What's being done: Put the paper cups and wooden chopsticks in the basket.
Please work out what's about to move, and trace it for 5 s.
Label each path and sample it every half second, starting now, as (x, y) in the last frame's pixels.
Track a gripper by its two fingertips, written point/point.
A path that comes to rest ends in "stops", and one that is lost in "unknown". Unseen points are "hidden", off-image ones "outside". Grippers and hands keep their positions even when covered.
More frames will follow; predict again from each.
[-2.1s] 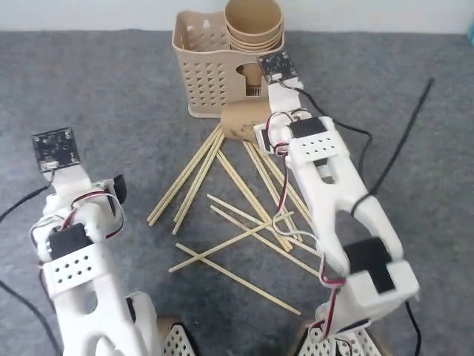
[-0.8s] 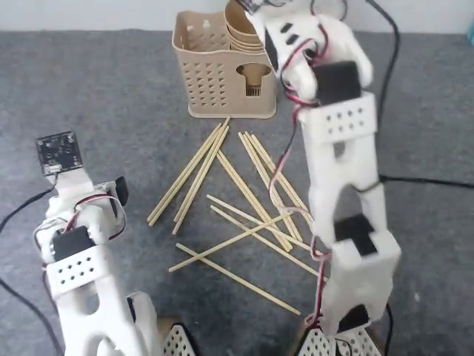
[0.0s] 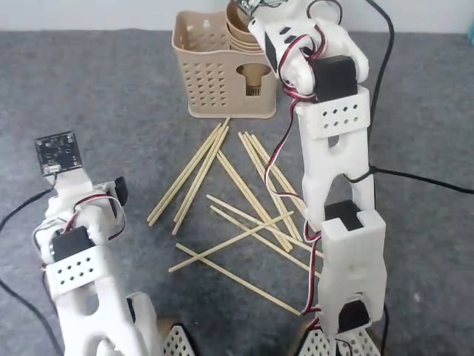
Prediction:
brown paper cup: (264, 12) (257, 16) (256, 17) stops
wooden chopstick: (202, 169) (202, 169) (202, 169) (202, 169) (202, 169) (202, 169) (202, 169) (198, 173) (195, 174) (192, 173) (190, 172)
wooden chopstick: (201, 180) (201, 180) (201, 180) (201, 180) (201, 180) (201, 180) (201, 180) (197, 178) (195, 180) (193, 179) (190, 178)
left gripper: (98, 210)/(124, 202) (98, 210)/(124, 202) (101, 207)/(129, 201) (103, 205)/(134, 200) (116, 194)/(150, 193) (159, 174)/(193, 186) (178, 175)/(209, 193) (181, 172)/(203, 187) (181, 172)/(198, 187) (182, 173)/(195, 186) (182, 174)/(192, 184)
right gripper: (254, 14)/(264, 10) (247, 22)/(265, 13) (270, 65)/(291, 56) (292, 109)/(318, 100) (300, 164)/(326, 156) (305, 195)/(329, 189) (307, 199)/(331, 192) stops

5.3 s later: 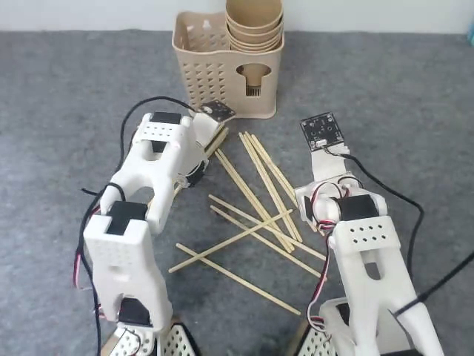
wooden chopstick: (188, 171) (181, 144) (173, 117) (171, 82) (187, 19) (199, 31) (209, 53) (212, 61) (214, 70) stops
left gripper: (182, 174)/(190, 182) (173, 150)/(181, 157) (163, 125)/(171, 131) (160, 89)/(167, 94) (181, 10)/(190, 10) (193, 11)/(201, 10) (194, 13)/(221, 4) (168, 65)/(206, 62) (142, 117)/(191, 120) (147, 141)/(188, 150) (160, 157)/(188, 173)

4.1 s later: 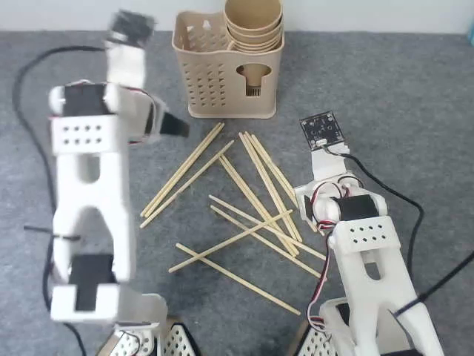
wooden chopstick: (187, 184) (187, 184) (187, 184) (182, 179) (179, 179) (174, 187) stops
wooden chopstick: (184, 171) (184, 171) (184, 171) (185, 170) (182, 167) (176, 151) (175, 104) (178, 51) (192, 41) (224, 89) (257, 137)
wooden chopstick: (181, 170) (181, 170) (181, 170) (181, 170) (180, 169) (172, 151) (166, 105) (171, 50) (176, 18) hidden hidden
left gripper: (136, 128)/(188, 132) (150, 144)/(188, 155) (163, 160)/(188, 177) (170, 170)/(187, 184) (170, 169)/(177, 177) (163, 154)/(169, 162) (157, 114)/(164, 120) (166, 55)/(174, 59) (183, 14)/(192, 14) (189, 7)/(198, 7) (196, 0)/(204, 0)

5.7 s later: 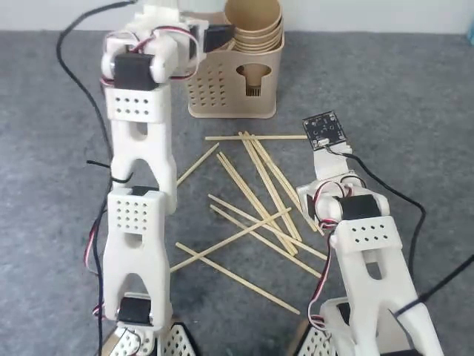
wooden chopstick: (257, 137) (257, 137) (257, 137) (257, 138) (258, 139) (260, 148) (262, 154) (245, 112) (241, 45) hidden hidden
left gripper: (178, 33)/(235, 30) (100, 43)/(164, 28) (105, 117)/(165, 106) (111, 171)/(167, 158) (118, 195)/(170, 174) (118, 195)/(170, 174) (118, 195)/(170, 174) (119, 195)/(171, 174) (120, 197)/(172, 177) stops
right gripper: (308, 197)/(333, 191) (315, 190)/(338, 177) (306, 170)/(315, 149) (297, 156)/(297, 132) (289, 150)/(287, 132) (287, 147)/(286, 141) (287, 156)/(287, 150) (282, 123)/(283, 117) (245, 40)/(250, 35) (203, 11)/(210, 7) (202, 4)/(212, 2)

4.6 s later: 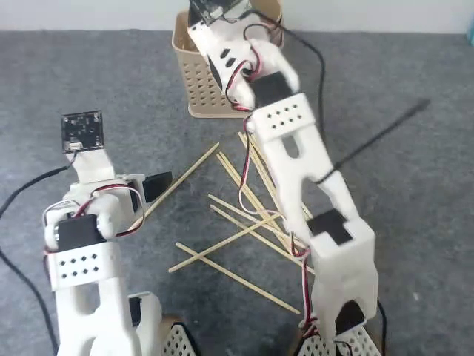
wooden chopstick: (173, 188) (173, 188) (173, 188) (173, 188) (173, 188) (173, 188) (173, 188) (172, 186) (171, 177) (168, 120) (176, 48)
left gripper: (121, 198)/(172, 178) (121, 198)/(172, 178) (121, 198)/(172, 178) (133, 199)/(188, 196) (139, 185)/(184, 194) (156, 183)/(188, 200) (164, 180)/(192, 200) (173, 179)/(181, 186) (169, 173)/(176, 179) (166, 119)/(172, 125) (174, 41)/(182, 43)
right gripper: (195, 9)/(202, 5) (204, 3)/(214, 1) (205, 0)/(231, 0) (234, 10)/(273, 0) (304, 88)/(353, 83) (327, 135)/(372, 136) (328, 168)/(367, 170) (327, 178)/(364, 179) (310, 190)/(342, 193) (302, 192)/(333, 194) (298, 193)/(329, 194)

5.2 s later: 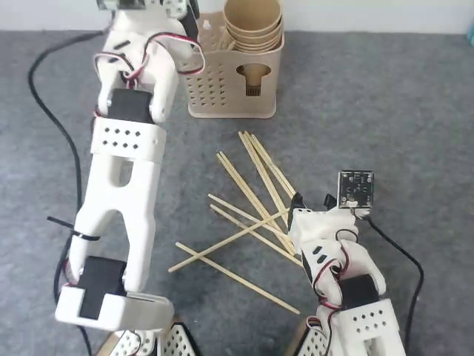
wooden chopstick: (181, 15) (190, 29) (194, 53) (194, 61) (194, 64) (195, 68) stops
wooden chopstick: (267, 186) (267, 186) (267, 186) (267, 186) (267, 186) (267, 186) (267, 186) (266, 185) (267, 184) (267, 184) (254, 185)
wooden chopstick: (273, 188) (273, 188) (273, 188) (273, 188) (273, 188) (273, 188) (273, 187) (274, 185) (282, 184) (287, 181) (287, 153)
wooden chopstick: (281, 182) (281, 182) (281, 182) (281, 182) (281, 182) (281, 182) (280, 182) (279, 182) (278, 180) (279, 177) (276, 142)
wooden chopstick: (288, 185) (288, 185) (288, 185) (288, 185) (288, 185) (288, 185) (287, 185) (286, 185) (282, 179) (283, 176) (281, 142)
wooden chopstick: (230, 240) (230, 240) (230, 240) (230, 240) (230, 240) (230, 240) (230, 240) (230, 240) (230, 240) (227, 239) (218, 243)
left gripper: (181, 3)/(189, 2) (188, 10)/(196, 9) (186, 17)/(222, 8) (174, 62)/(220, 56) (160, 117)/(209, 117) (146, 172)/(199, 178) (142, 190)/(196, 193) (141, 199)/(195, 197) stops
right gripper: (298, 193)/(329, 194) (298, 193)/(329, 194) (298, 193)/(329, 194) (291, 192)/(321, 190) (283, 190)/(310, 185) (276, 189)/(300, 180) (273, 189)/(294, 180) (271, 190)/(289, 182) (278, 185)/(289, 181) (279, 181)/(290, 177) (280, 165)/(292, 162)

